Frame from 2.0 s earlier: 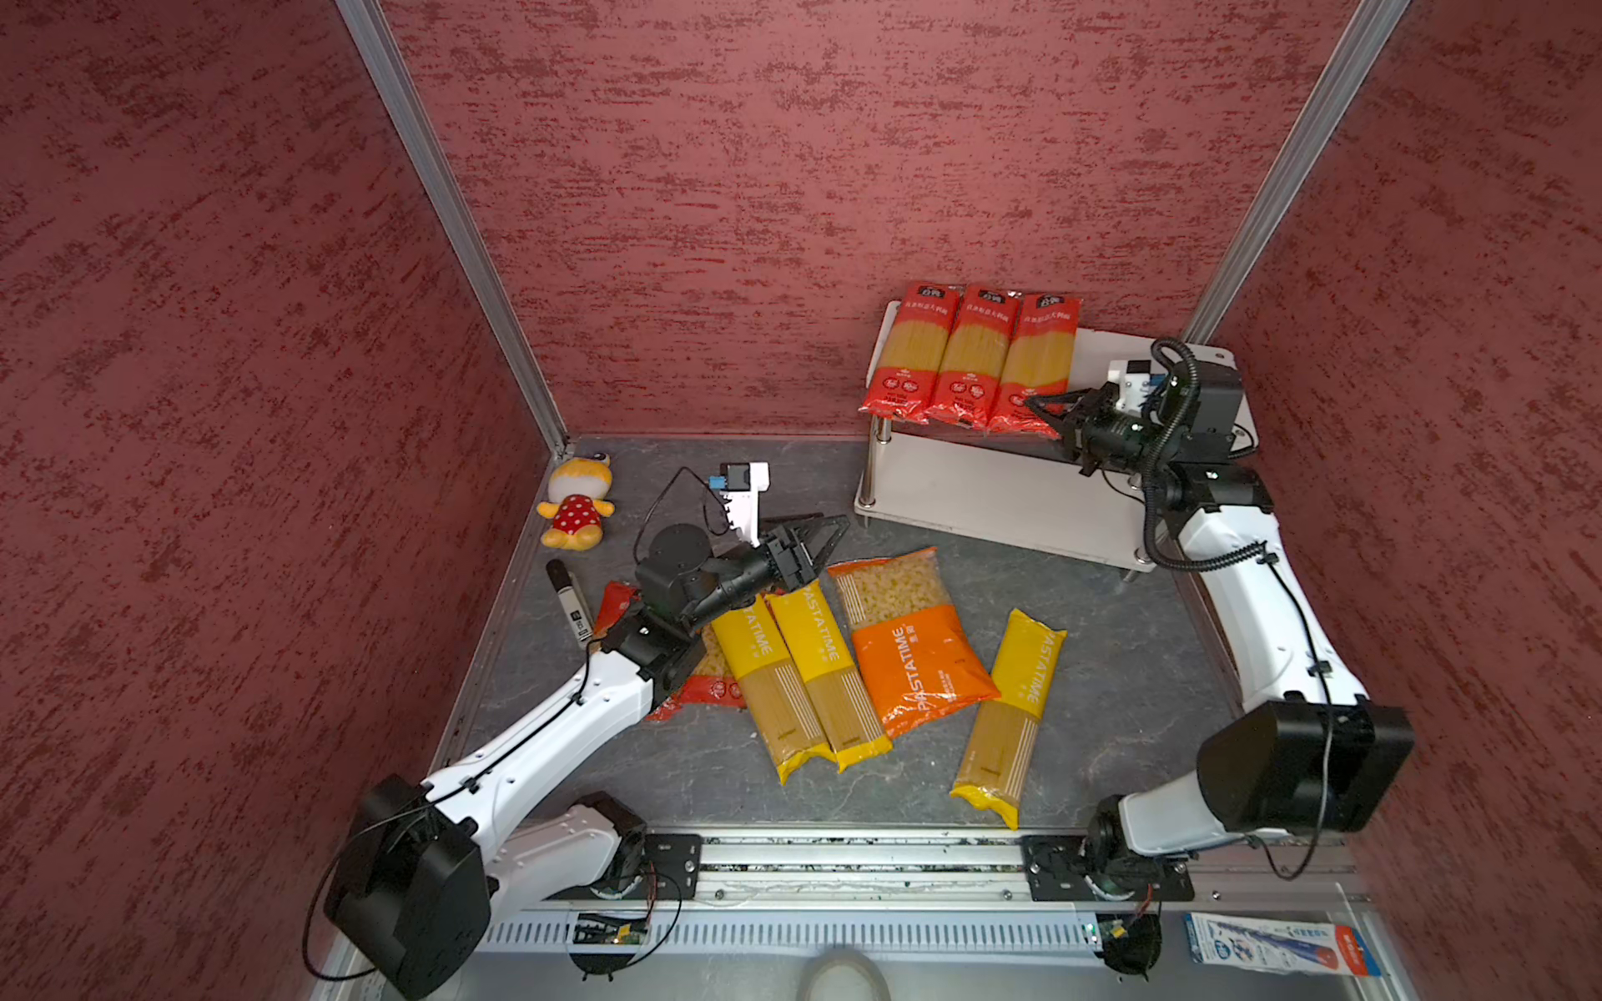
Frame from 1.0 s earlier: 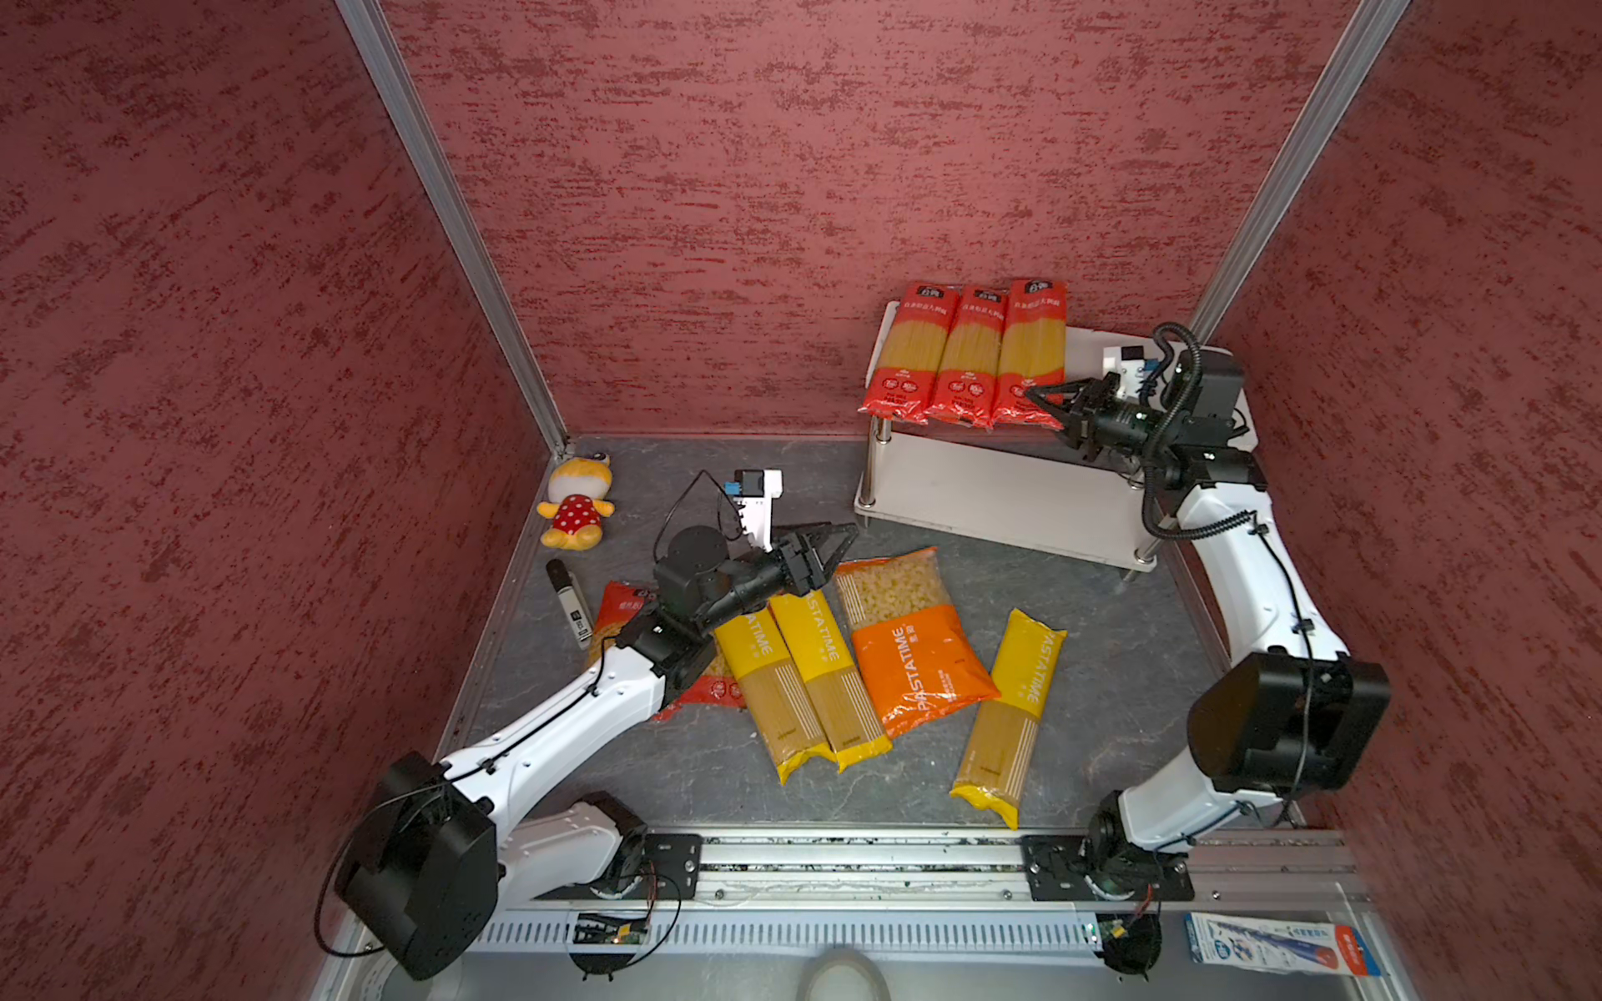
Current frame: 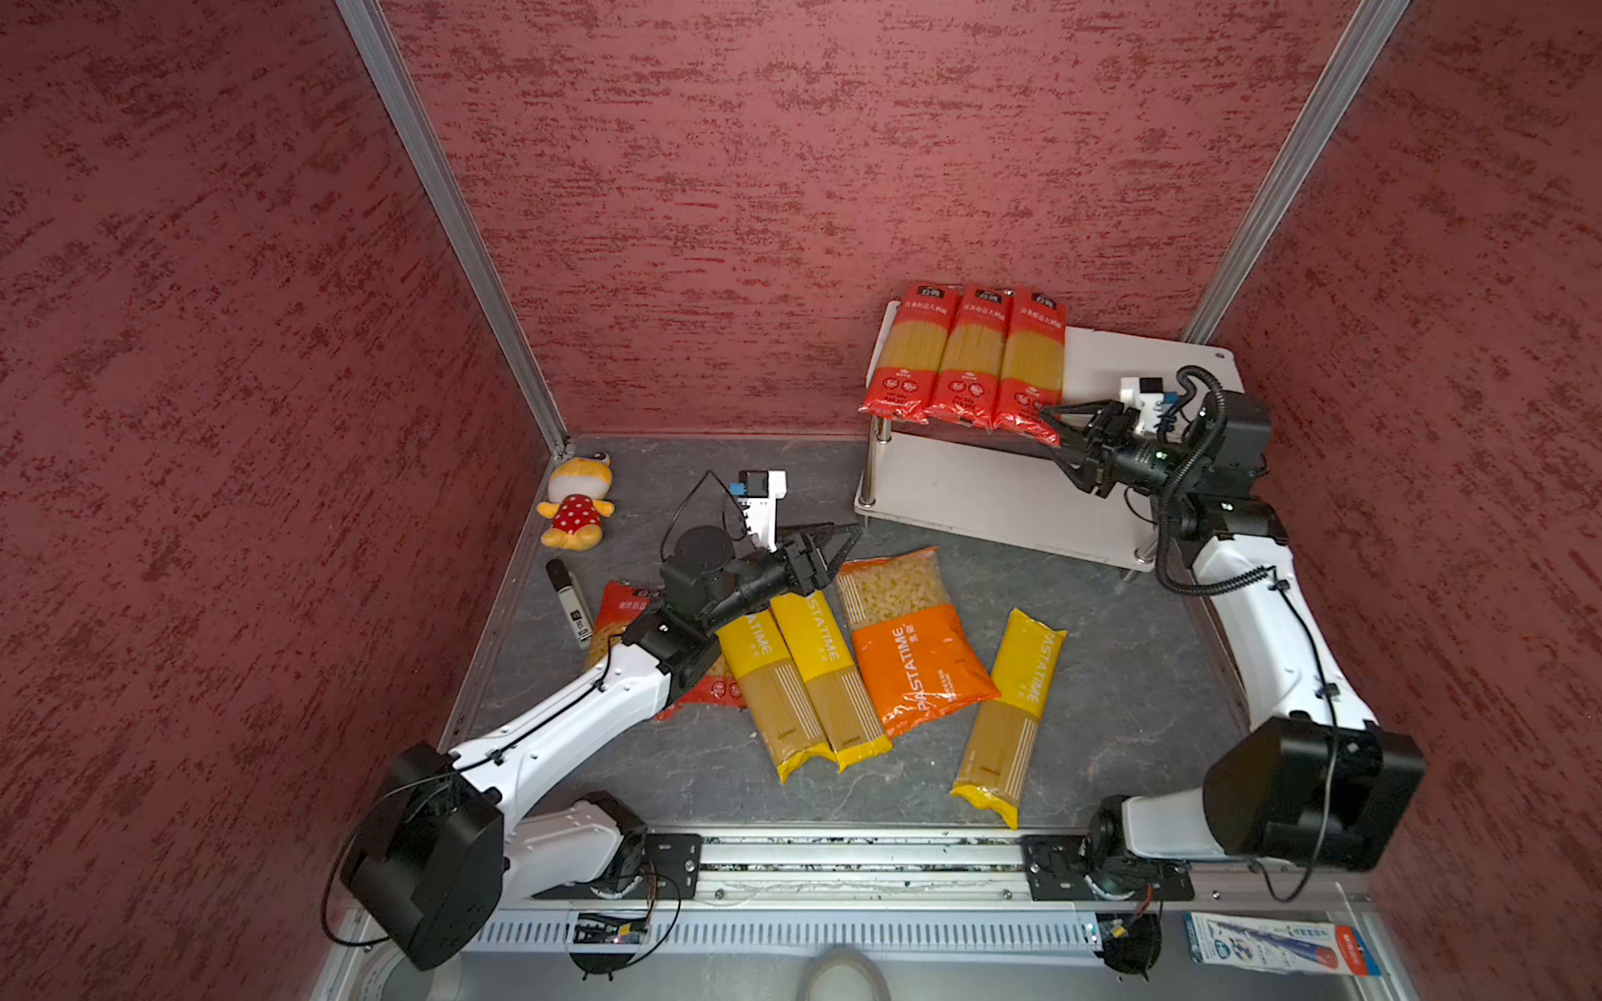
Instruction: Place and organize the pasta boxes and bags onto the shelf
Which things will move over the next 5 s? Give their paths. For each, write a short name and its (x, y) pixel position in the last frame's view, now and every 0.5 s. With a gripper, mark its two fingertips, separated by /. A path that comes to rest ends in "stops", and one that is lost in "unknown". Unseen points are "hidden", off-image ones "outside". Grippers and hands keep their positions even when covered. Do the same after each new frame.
yellow spaghetti bag: (829, 673) (829, 673) (829, 673) (829, 673) (829, 673) (829, 673) (829, 673) (834, 673) (840, 673) (849, 619) (859, 591)
robot's left gripper: (836, 527)/(858, 530) (842, 532)/(865, 535) (843, 535)/(868, 539) (842, 535)/(867, 540) (833, 534)/(860, 541) (826, 601)/(861, 607) (782, 634)/(818, 632) (776, 640)/(810, 636) (775, 627)/(808, 624) (773, 582)/(805, 579) (836, 552)/(853, 564)
robot's right gripper: (1042, 412)/(1041, 439) (1038, 417)/(1038, 443) (1037, 414)/(1037, 419) (1038, 408)/(1038, 416) (1042, 427)/(1045, 450) (942, 607)/(956, 619) (853, 647)/(875, 650) (823, 659)/(844, 658) (837, 662)/(839, 661) (859, 597)/(861, 595) (868, 591)/(869, 588)

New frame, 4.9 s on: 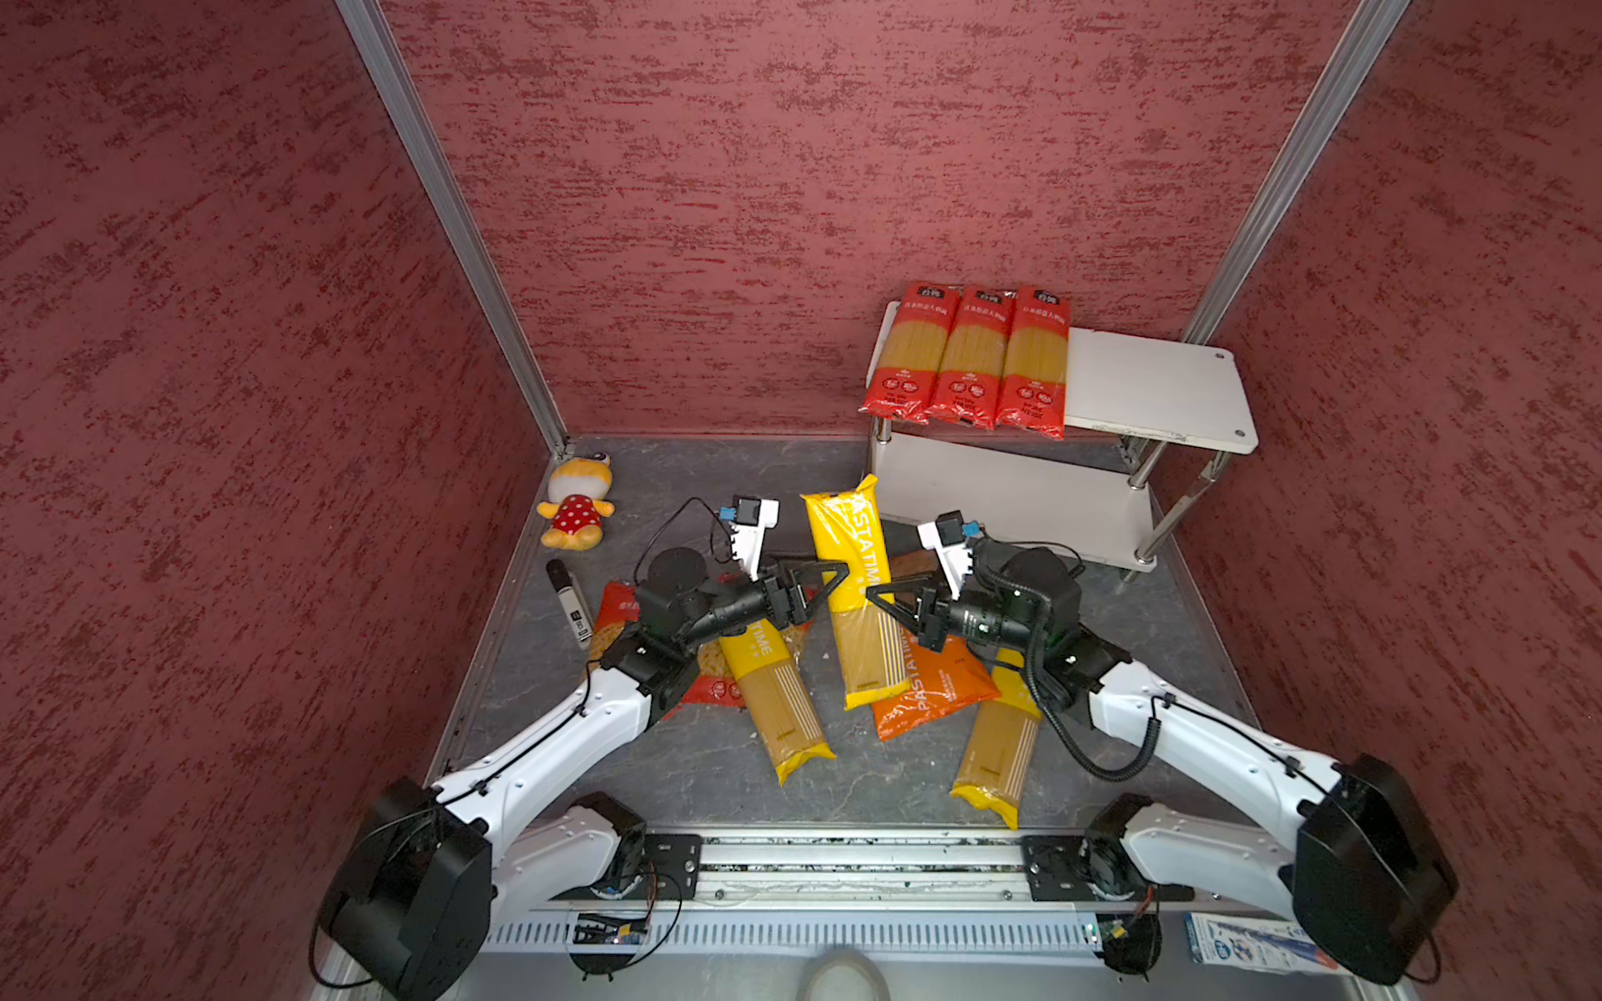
yellow spaghetti bag: (859, 593) (861, 583) (870, 551) (892, 490) (934, 438) (976, 385) (1139, 368) (1120, 387) (1111, 401) (1114, 395) (1104, 375)
robot's left gripper: (826, 558)/(846, 569) (860, 541)/(867, 548) (868, 492)/(873, 497) (883, 455)/(887, 459) (865, 441)/(877, 448) (819, 471)/(846, 476) (830, 512)/(860, 516) (864, 536)/(893, 541) (874, 537)/(904, 544) stops
robot's right gripper: (867, 590)/(869, 588) (872, 585)/(874, 580) (893, 605)/(906, 589) (894, 581)/(898, 570) (894, 572)/(895, 567) (972, 467)/(976, 467) (1111, 419)/(1114, 427) (1101, 426)/(1105, 435) (1112, 437)/(1119, 453) (1132, 437)/(1134, 442) (1120, 412)/(1122, 417)

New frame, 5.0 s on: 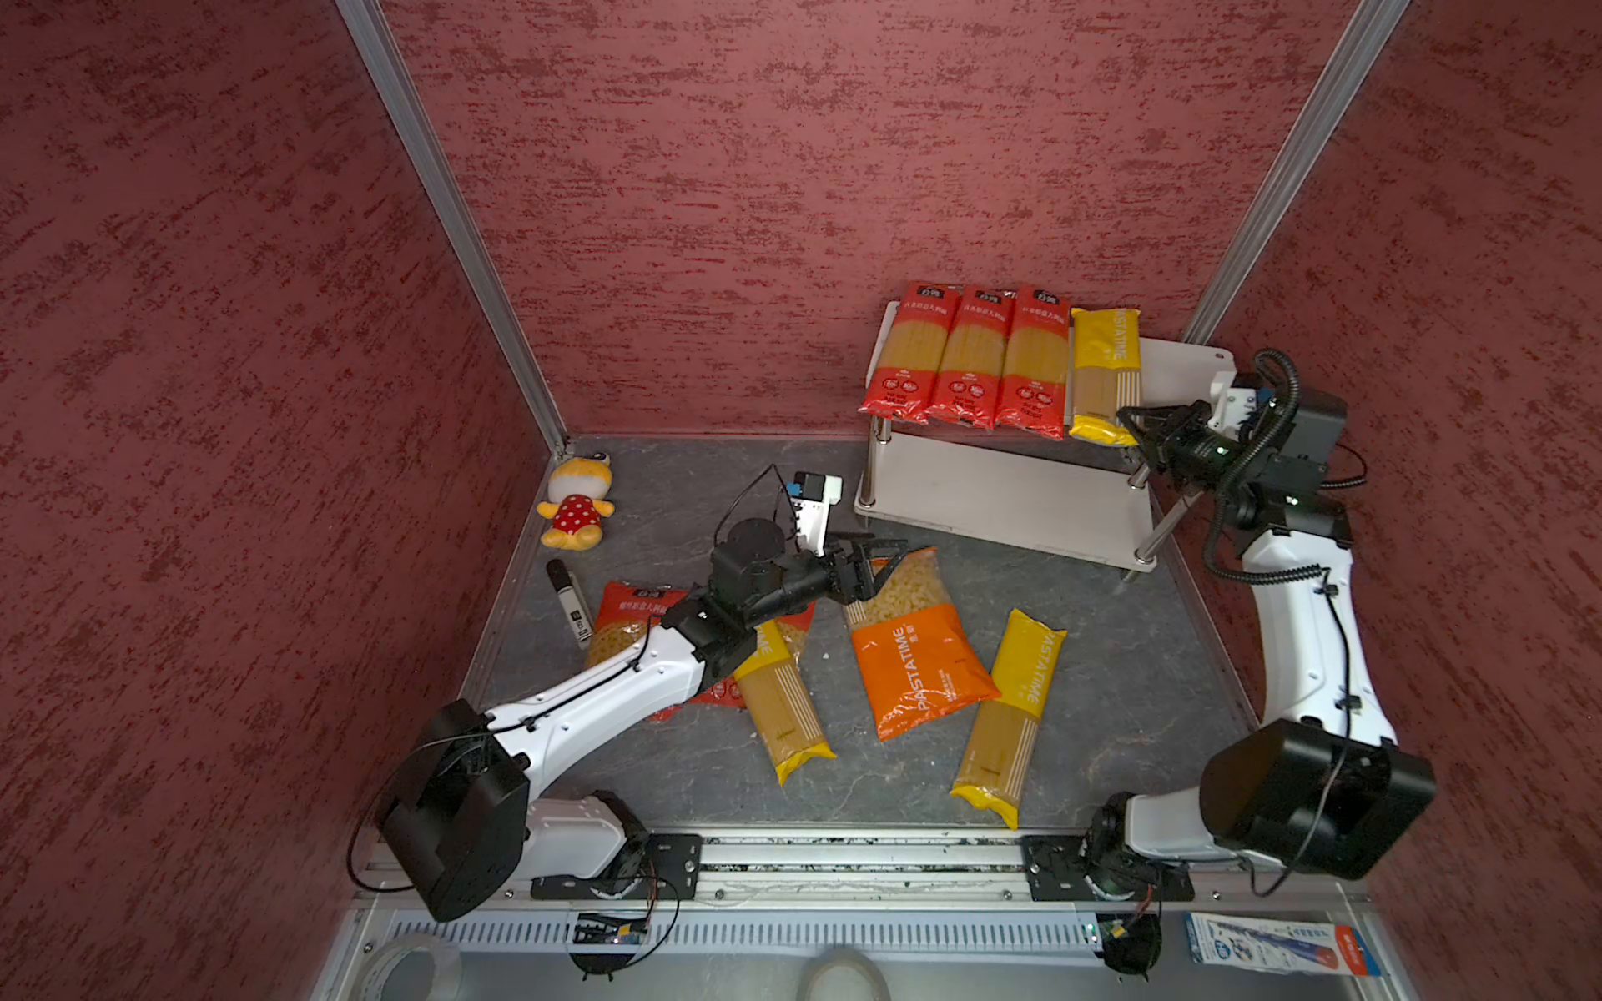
robot's left gripper: (876, 539)/(907, 546) (872, 538)/(903, 546) (865, 538)/(898, 547) (853, 543)/(885, 552) (848, 541)/(882, 549) (795, 580)/(834, 582) (732, 623)/(772, 613) stops
robot's right gripper: (1120, 412)/(1122, 417) (1103, 406)/(1105, 411) (1094, 403)/(1100, 421) (1088, 432)/(1096, 457) (1007, 465)/(1020, 485) (873, 556)/(897, 567) (784, 650)/(815, 655) (767, 670)/(785, 672) (788, 659)/(795, 661) (791, 647)/(815, 650) (771, 620)/(795, 620)

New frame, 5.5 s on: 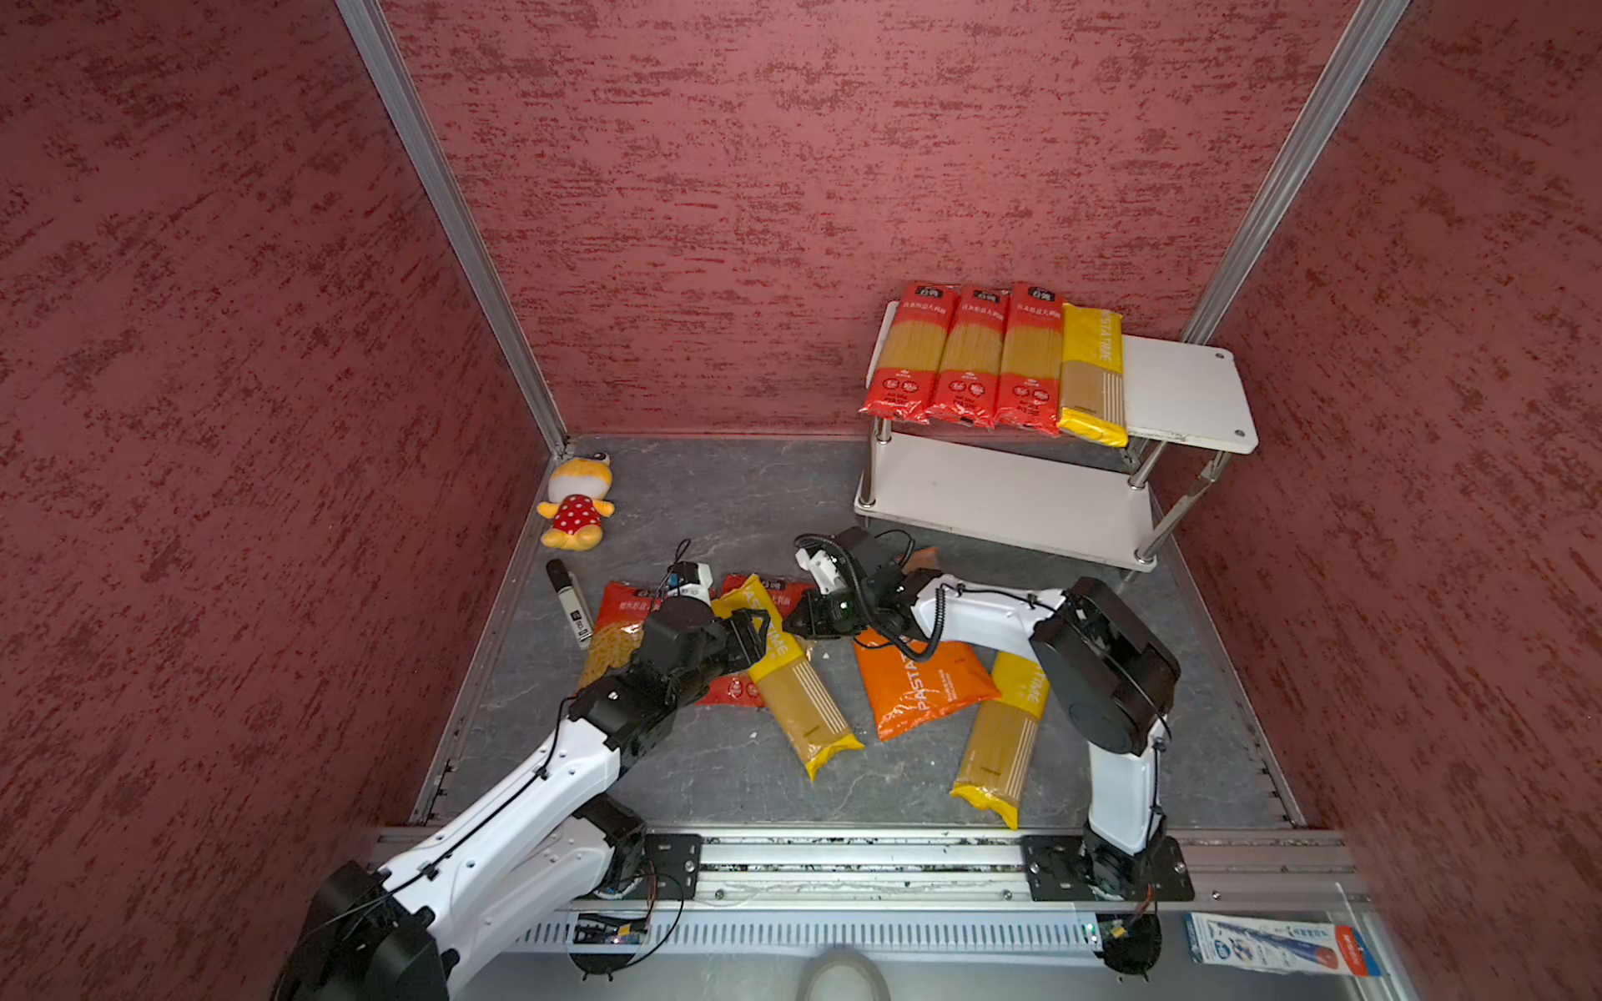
yellow spaghetti bag: (786, 676) (786, 676) (786, 676) (834, 663) (861, 658) (859, 658) (864, 651) (855, 626) (846, 601) (837, 574) (833, 542)
robot's left gripper: (735, 627)/(767, 617) (737, 629)/(768, 619) (734, 659)/(758, 648) (747, 620)/(772, 611) (789, 637)/(813, 631) (798, 639)/(815, 634) (788, 612)/(810, 608) (786, 570)/(811, 573) (804, 546)/(820, 559) (826, 540)/(833, 547) (837, 524)/(843, 530)
robot's right gripper: (784, 627)/(787, 627) (785, 626)/(805, 627) (778, 636)/(782, 636) (833, 619)/(834, 620) (862, 617)/(882, 625) (859, 644)/(868, 647) (859, 634)/(863, 635) (852, 590)/(855, 589) (844, 585)/(846, 582) (845, 583)/(846, 580) (860, 578)/(865, 564)

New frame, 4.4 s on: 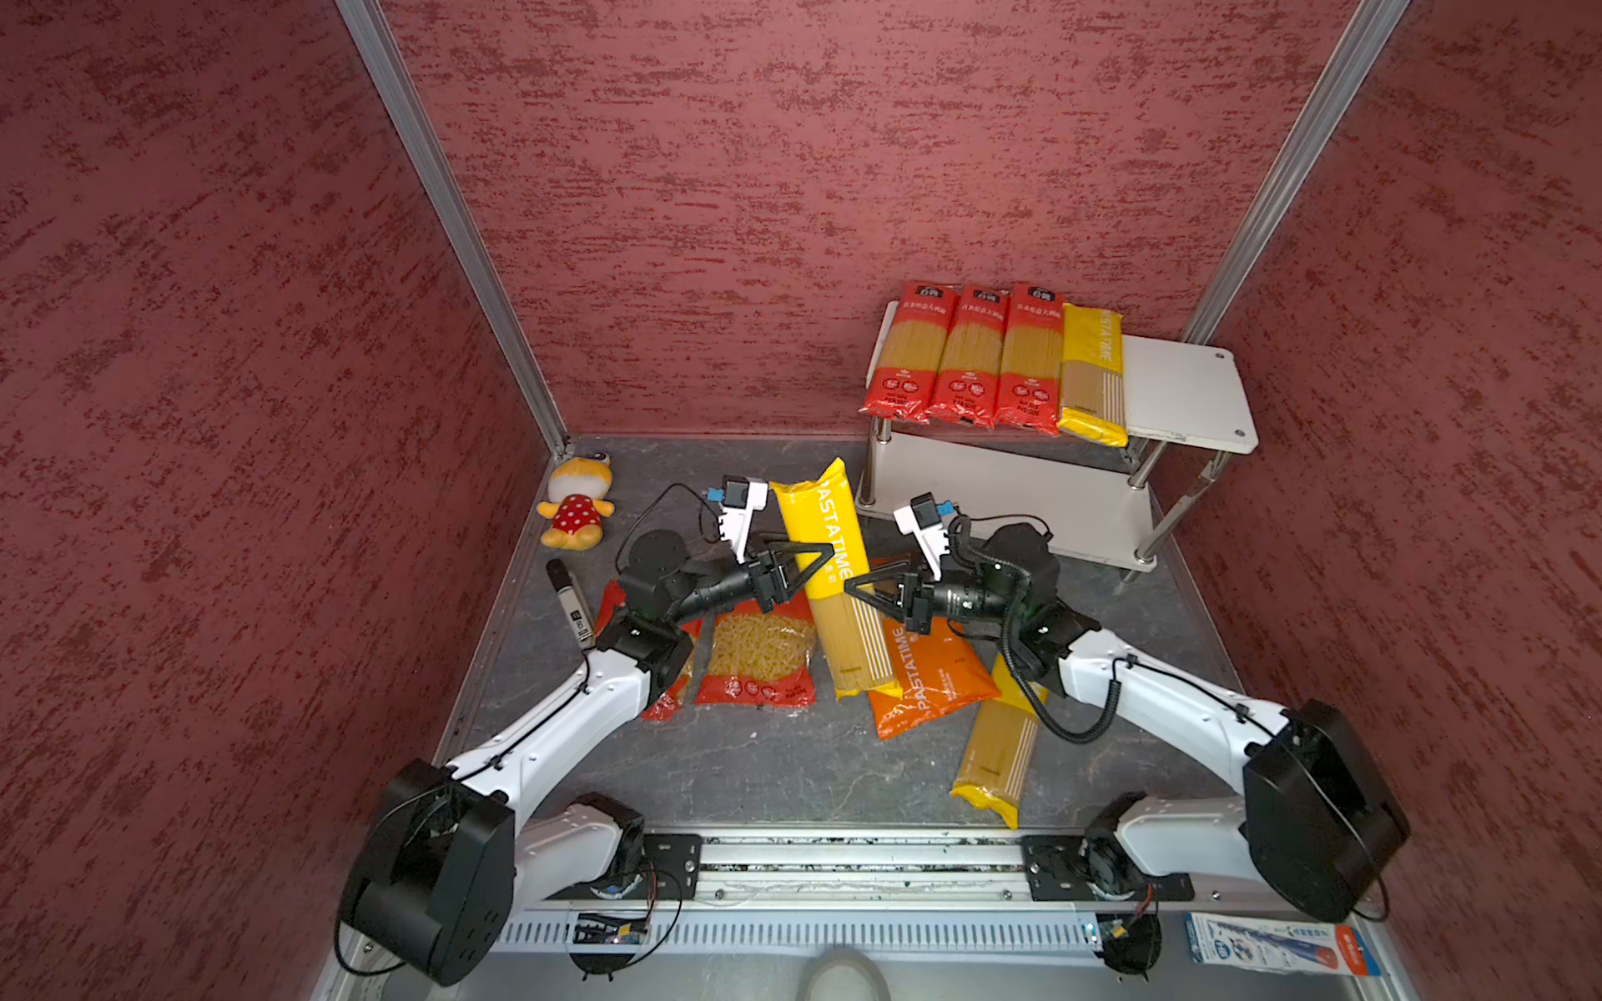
yellow spaghetti bag: (838, 581) (834, 548) (829, 516) (829, 495) (830, 477) (858, 421) (1010, 340) (1144, 339) (1174, 376) (1159, 388) (1152, 388)
robot's left gripper: (824, 542)/(832, 550) (838, 529)/(843, 535) (819, 475)/(825, 478) (818, 447)/(822, 449) (811, 440)/(819, 441) (800, 432)/(816, 434) (803, 459)/(819, 461) (813, 503)/(830, 503) (838, 523)/(855, 524) stops
robot's right gripper: (844, 585)/(845, 582) (856, 576)/(860, 565) (871, 595)/(881, 578) (872, 574)/(876, 565) (877, 565)/(877, 561) (894, 498)/(895, 497) (1014, 407)/(1016, 408) (1227, 379)/(1223, 386) (1191, 410)/(1187, 418) (1173, 424)/(1170, 433) (1160, 412)/(1153, 437)

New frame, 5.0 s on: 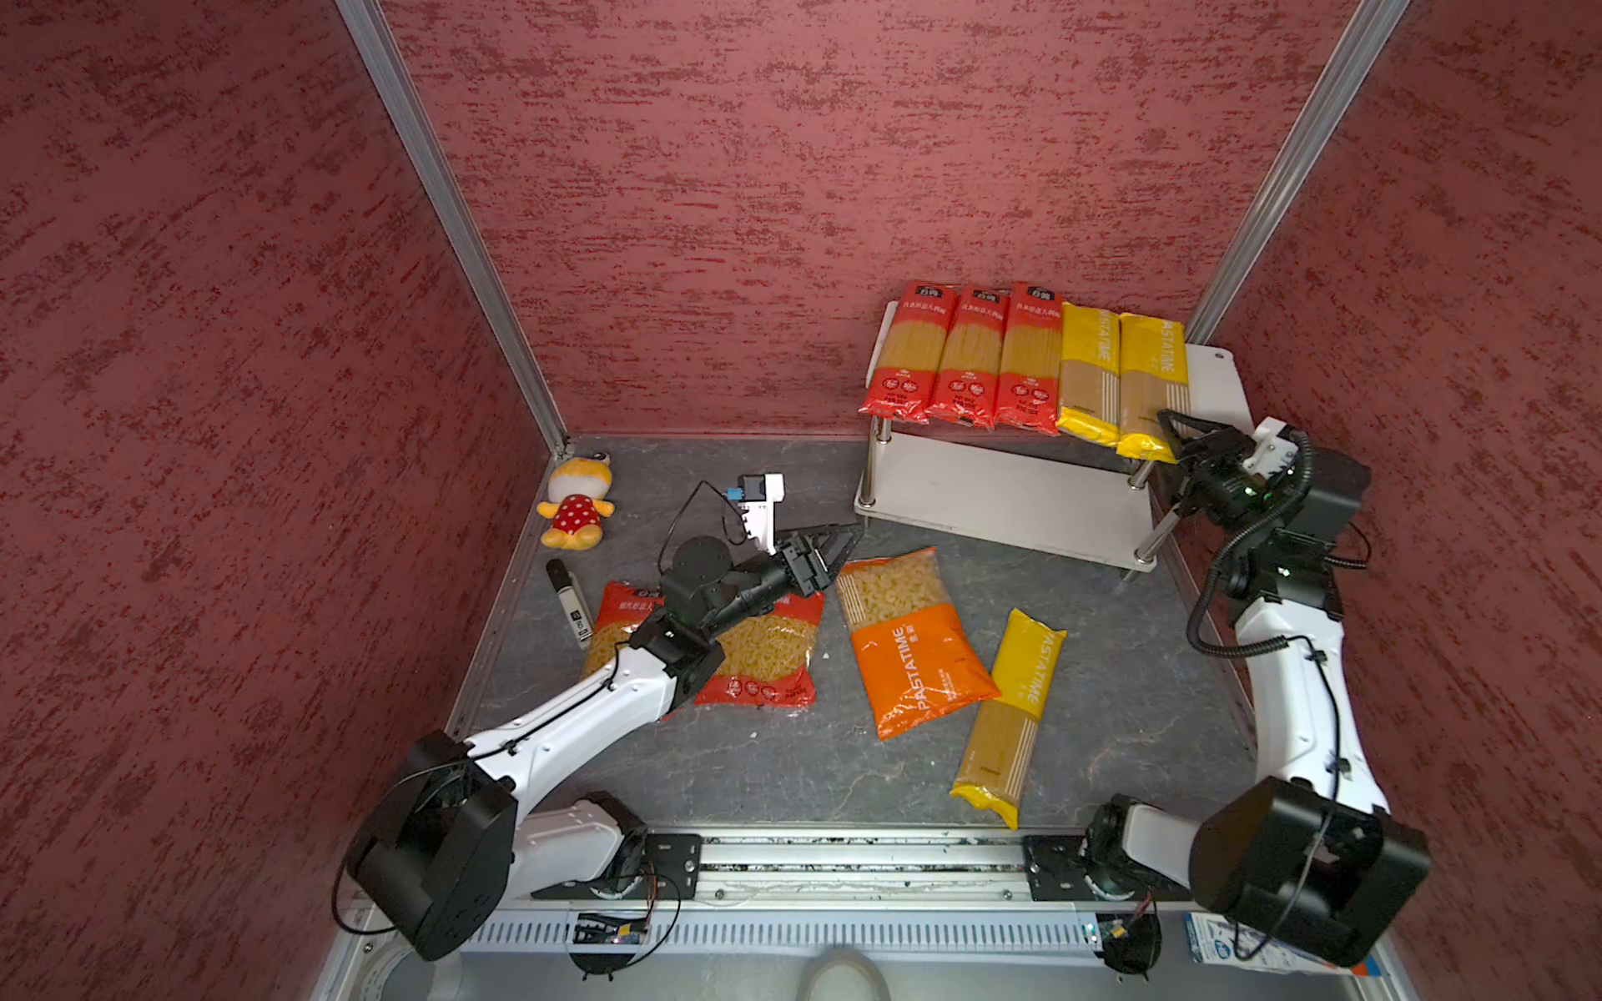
yellow spaghetti bag: (1009, 718) (1009, 718) (1009, 718) (1009, 718) (1007, 709) (1021, 681) (994, 636) (928, 613) (904, 606) (901, 594) (889, 576)
robot's left gripper: (841, 528)/(861, 530) (849, 536)/(869, 538) (849, 577)/(878, 580) (868, 626)/(901, 632) (873, 620)/(906, 626) (869, 611)/(902, 617) (851, 583)/(884, 591) (879, 608)/(907, 617) (906, 612)/(915, 616) (910, 611)/(914, 613) (894, 588)/(898, 589)
robot's right gripper: (1160, 412)/(1153, 437) (1103, 446)/(1102, 476) (960, 551)/(974, 571) (1009, 640)/(1039, 667) (1023, 670)/(1038, 685) (1045, 634)/(1051, 638) (1004, 590)/(1008, 592) (929, 565)/(931, 566) (904, 557)/(907, 557) (907, 550)/(921, 549) (922, 597)/(941, 594)

